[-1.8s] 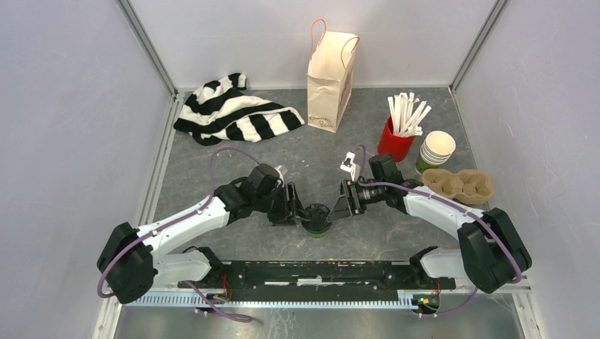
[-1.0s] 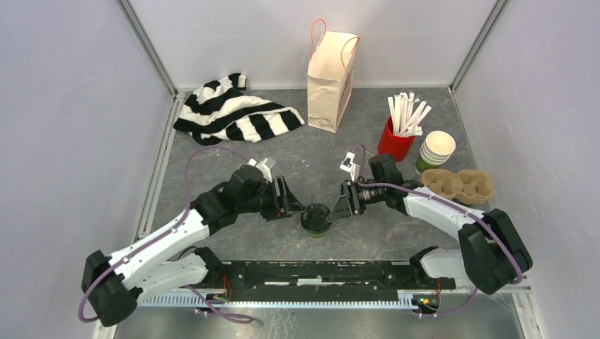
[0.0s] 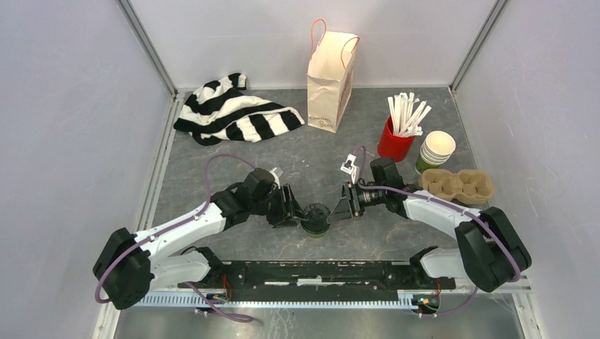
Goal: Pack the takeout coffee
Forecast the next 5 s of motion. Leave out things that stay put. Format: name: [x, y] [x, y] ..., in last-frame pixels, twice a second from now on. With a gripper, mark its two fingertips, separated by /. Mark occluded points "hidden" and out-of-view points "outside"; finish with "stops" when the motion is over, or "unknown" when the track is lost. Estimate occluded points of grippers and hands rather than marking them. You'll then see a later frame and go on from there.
robot's left gripper: [296, 223]/[307, 218] [294, 221]/[307, 216] [299, 210]/[313, 207] [288, 209]/[308, 203] [288, 224]/[300, 219] [289, 224]/[302, 219] [293, 223]/[303, 219] [296, 219]/[306, 215] stops
robot's right gripper: [328, 221]/[331, 219] [326, 215]/[331, 212] [325, 212]/[329, 211] [330, 209]/[335, 208] [324, 207]/[330, 206] [324, 210]/[328, 208] [327, 213]/[330, 211] [332, 212]/[337, 211] [342, 210]/[345, 210] [337, 214]/[339, 214] [340, 218]/[342, 218]

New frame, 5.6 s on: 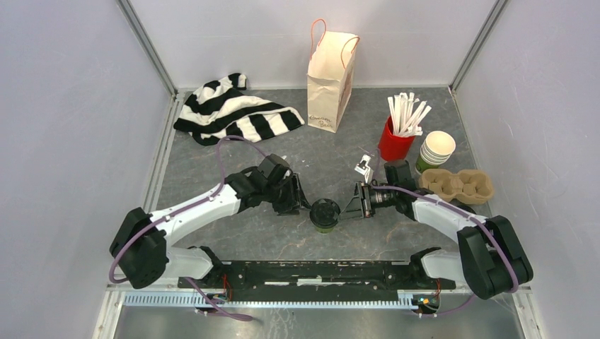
green coffee cup with black lid: [324, 215] [327, 213] [327, 213] [327, 213] [328, 213] [329, 213] [330, 214] [335, 217] [334, 215] [332, 212] [336, 202]
robot's left gripper: [299, 212]/[310, 209] [296, 204]/[314, 201] [291, 218]/[309, 213] [299, 219]/[314, 214] [301, 219]/[314, 215] [302, 219]/[315, 215] [305, 223]/[315, 219] [315, 226]/[324, 224] [306, 219]/[320, 217] [303, 197]/[321, 196] [284, 201]/[307, 200]
robot's right gripper: [338, 218]/[340, 218] [338, 220]/[341, 220] [344, 202]/[348, 204] [339, 198]/[343, 200] [339, 197]/[342, 199] [340, 201]/[343, 202] [342, 205]/[345, 204] [344, 203]/[347, 202] [347, 205]/[351, 204] [346, 216]/[350, 215] [351, 215]/[356, 216]

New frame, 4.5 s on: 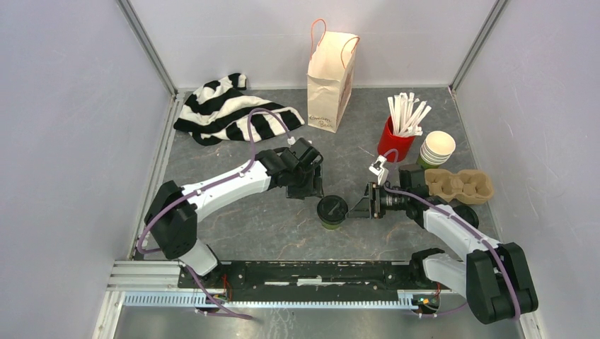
green coffee cup with black lid: [332, 212] [335, 202] [341, 181] [334, 166] [324, 152] [319, 153] [318, 166] [318, 172] [317, 173] [319, 175] [322, 181]
robot's left gripper: [303, 196]/[321, 195] [284, 202]/[308, 201] [300, 196]/[323, 192] [305, 179]/[325, 170] [293, 163]/[308, 149] [302, 154]/[315, 141] [292, 164]/[309, 152] [290, 187]/[305, 175] [298, 181]/[308, 173] [304, 179]/[312, 171] [312, 192]/[319, 186]
robot's right gripper: [346, 216]/[350, 215] [351, 214]/[356, 215] [349, 194]/[362, 193] [351, 169]/[368, 169] [326, 131]/[343, 127] [319, 139]/[327, 139] [325, 158]/[333, 157] [327, 170]/[335, 169] [324, 171]/[332, 171] [324, 170]/[333, 169] [325, 175]/[337, 173]

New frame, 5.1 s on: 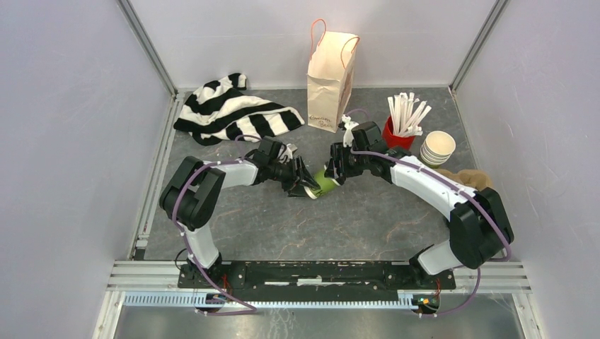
green coffee cup with black lid: [322, 183] [312, 169] [316, 158] [320, 152] [316, 152] [323, 177] [324, 200] [323, 219] [324, 215] [330, 203] [324, 194]
robot's left gripper: [312, 195]/[319, 188] [305, 203]/[315, 196] [292, 194]/[309, 185] [291, 140]/[308, 130] [304, 142]/[314, 134] [304, 167]/[317, 157] [301, 198]/[319, 190] [296, 214]/[310, 208] [306, 214]/[314, 210] [316, 217]/[323, 213] [311, 216]/[322, 211]
robot's right gripper: [324, 175]/[336, 173] [312, 183]/[323, 180] [312, 167]/[329, 162] [326, 151]/[344, 151] [323, 139]/[332, 138] [326, 158]/[341, 157] [335, 195]/[352, 195] [331, 218]/[343, 219] [332, 214]/[341, 214] [332, 195]/[343, 195] [325, 188]/[343, 187]

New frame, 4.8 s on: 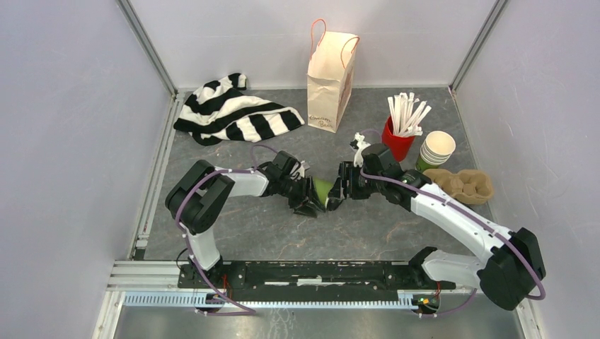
green coffee cup with black lid: [324, 193] [324, 195] [318, 202] [311, 211] [305, 220] [300, 225] [298, 227] [303, 211] [314, 186] [317, 175] [314, 173]
robot's left gripper: [316, 215]/[324, 211] [300, 190]/[318, 184] [298, 187]/[310, 183] [288, 194]/[307, 187] [282, 208]/[302, 193] [285, 222]/[303, 204] [285, 225]/[300, 211] [290, 211]/[302, 195] [304, 185]/[307, 165] [307, 179]/[307, 158] [307, 179]/[308, 158]
robot's right gripper: [329, 194]/[341, 194] [330, 193]/[349, 195] [330, 198]/[347, 202] [329, 205]/[346, 206] [333, 208]/[352, 204] [336, 210]/[353, 205] [337, 213]/[355, 208] [332, 209]/[350, 202] [322, 181]/[339, 172] [320, 177]/[340, 169] [317, 180]/[337, 172]

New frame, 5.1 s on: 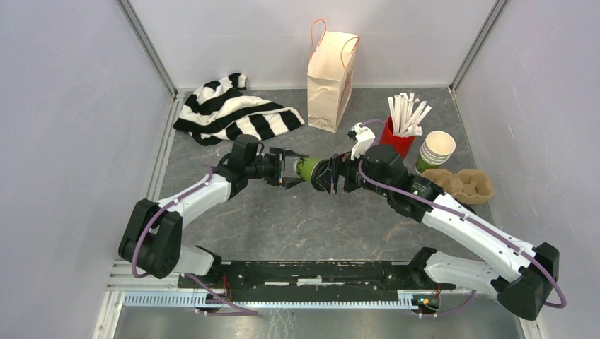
green coffee cup with black lid: [314, 172] [313, 169] [314, 169] [326, 176] [363, 186] [374, 182] [372, 175] [369, 171] stops
robot's left gripper: [307, 178]/[308, 157] [307, 177]/[307, 156] [306, 179]/[307, 155] [298, 193]/[305, 166] [286, 198]/[299, 175] [284, 200]/[298, 177] [286, 197]/[301, 175] [290, 190]/[305, 170] [291, 187]/[307, 168] [297, 185]/[314, 167] [309, 177]/[329, 165]
robot's right gripper: [317, 179]/[337, 171] [315, 176]/[336, 169] [315, 174]/[335, 167] [327, 182]/[348, 175] [364, 190]/[385, 182] [364, 179]/[385, 172] [362, 171]/[382, 162] [359, 165]/[380, 156] [359, 164]/[382, 153] [371, 162]/[396, 151] [435, 153]/[464, 160]

